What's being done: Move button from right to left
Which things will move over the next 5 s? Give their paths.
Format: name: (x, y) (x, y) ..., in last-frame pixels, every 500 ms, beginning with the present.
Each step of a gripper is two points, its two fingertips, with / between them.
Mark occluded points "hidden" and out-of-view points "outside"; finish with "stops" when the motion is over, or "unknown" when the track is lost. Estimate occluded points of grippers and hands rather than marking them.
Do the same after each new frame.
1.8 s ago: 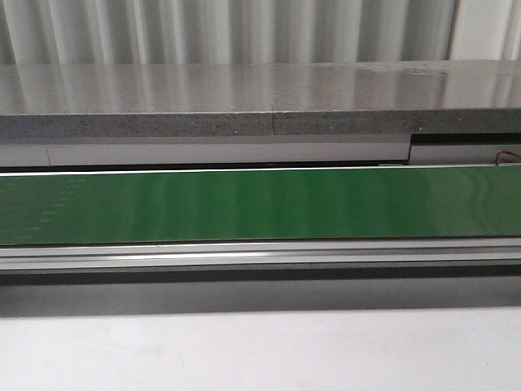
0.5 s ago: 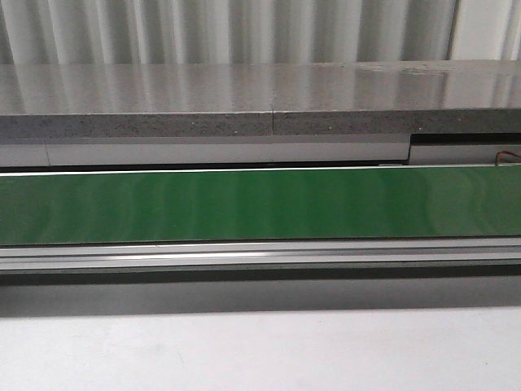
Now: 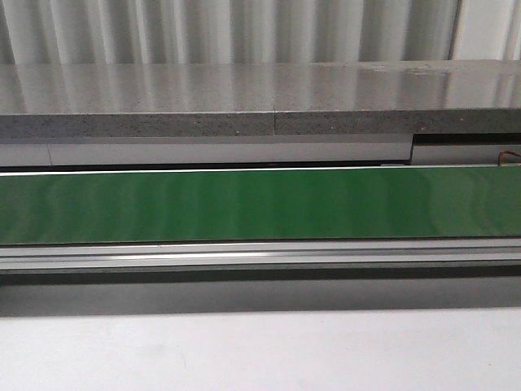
push button with yellow cap and blue base: hidden hidden hidden hidden hidden hidden hidden hidden (519, 169) (514, 176) (498, 181)

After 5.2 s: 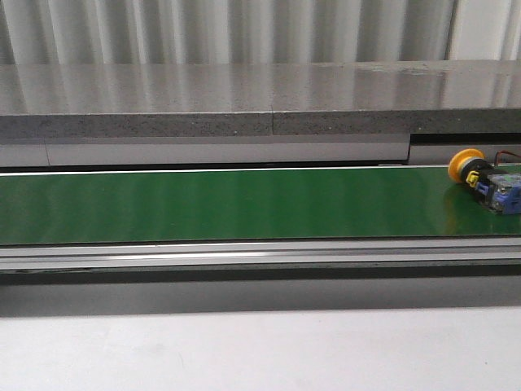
push button with yellow cap and blue base: (488, 182) (460, 182) (429, 183) (397, 184) (367, 185) (335, 185) (304, 186) (274, 187) (242, 187) (213, 182) (184, 174)
robot's left gripper: outside outside outside outside outside outside outside outside outside/(12, 45) (118, 144)/(181, 130) (153, 174)/(215, 171)

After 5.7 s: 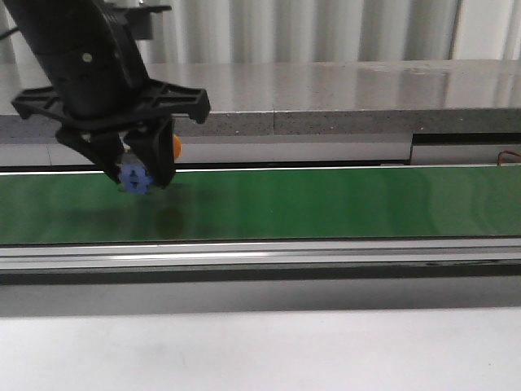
robot's left gripper: (135, 188)/(167, 191) outside outside outside outside outside outside outside outside stops

